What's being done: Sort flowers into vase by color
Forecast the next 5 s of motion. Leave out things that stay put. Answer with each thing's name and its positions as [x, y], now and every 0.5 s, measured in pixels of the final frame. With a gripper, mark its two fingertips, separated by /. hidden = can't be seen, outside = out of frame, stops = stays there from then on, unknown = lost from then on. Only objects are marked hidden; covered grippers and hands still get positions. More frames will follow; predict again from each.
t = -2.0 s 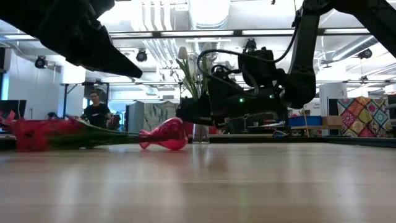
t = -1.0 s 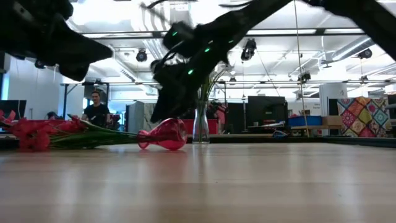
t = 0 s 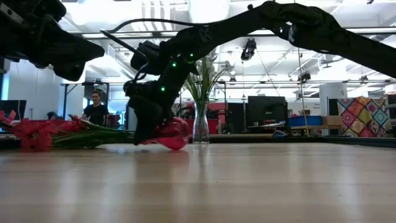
red glass vase: [166, 133] [148, 127] [133, 120] [138, 105] [167, 83] [196, 83] [200, 100] [202, 111] [201, 112] [199, 119] [195, 126]
bouquet of red flowers: [65, 133] [57, 129] [51, 124] [60, 109] [97, 74] [134, 50] [148, 44] [156, 41] [155, 42] [164, 43] [173, 46]
robot's left gripper: [101, 51]/[101, 51] [100, 51]/[100, 51] [100, 50]/[100, 50] [101, 28]/[101, 28] [102, 19]/[102, 19] [134, 48]/[134, 48] [162, 55]/[162, 55] [168, 59]/[168, 59] [167, 90]/[167, 90] [183, 76]/[183, 76] [187, 79]/[187, 79]
robot's right gripper: [138, 142]/[143, 142] [112, 125]/[118, 126] [101, 113]/[108, 115] [104, 99]/[110, 101] [140, 65]/[144, 68] [173, 55]/[177, 58] [180, 60]/[182, 62] [179, 82]/[182, 83] [179, 71]/[182, 72] [174, 88]/[177, 88] [170, 99]/[173, 97]

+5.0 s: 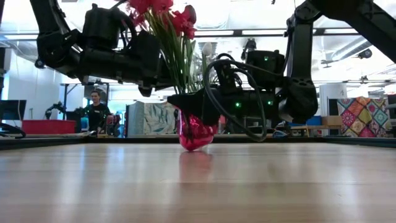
bouquet of red flowers: [173, 46] [181, 45] [186, 48] stops
robot's left gripper: [187, 79]/[187, 79] [194, 73]/[194, 73] [194, 73]/[194, 73] [194, 73]/[194, 73] [187, 77]/[187, 77] [184, 82]/[184, 82] [178, 78]/[178, 78] [176, 81]/[176, 81] [175, 83]/[175, 83] stops
robot's right gripper: [170, 99]/[173, 97] [170, 103]/[173, 102] [170, 107]/[175, 106] [170, 102]/[176, 103] [176, 89]/[181, 92] [176, 88]/[182, 95] [181, 84]/[187, 91] [183, 78]/[189, 86] [191, 84]/[197, 92] [197, 73]/[199, 81] [216, 78]/[215, 85]

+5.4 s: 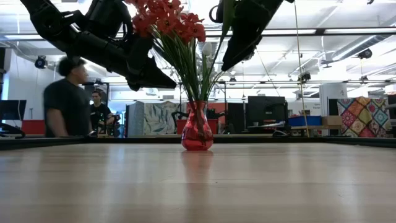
robot's left gripper: [174, 85]/[174, 85] [174, 84]/[174, 84] [174, 84]/[174, 84] [171, 89]/[171, 89] [164, 89]/[164, 89] [151, 83]/[151, 83] [134, 89]/[134, 89] [132, 84]/[132, 84] [125, 83]/[125, 83] [113, 74]/[113, 74] [103, 64]/[103, 64]
robot's right gripper: [225, 62]/[224, 70] [229, 80]/[231, 86] [238, 90]/[238, 91] [241, 94]/[241, 94] [252, 74]/[252, 74] [253, 77]/[253, 77] [260, 78]/[260, 78] [280, 76]/[280, 76] [295, 75]/[295, 75] [304, 62]/[304, 62] [304, 69]/[304, 69]

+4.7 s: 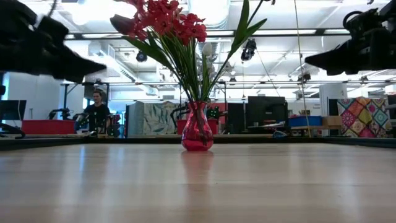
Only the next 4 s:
robot's left gripper: [105, 70]/[105, 70] [103, 66]/[103, 66] [104, 73]/[104, 73] [104, 77]/[104, 77] [105, 80]/[105, 80] stops
robot's right gripper: [305, 66]/[305, 66] [304, 70]/[304, 70] [303, 79]/[303, 79] stops

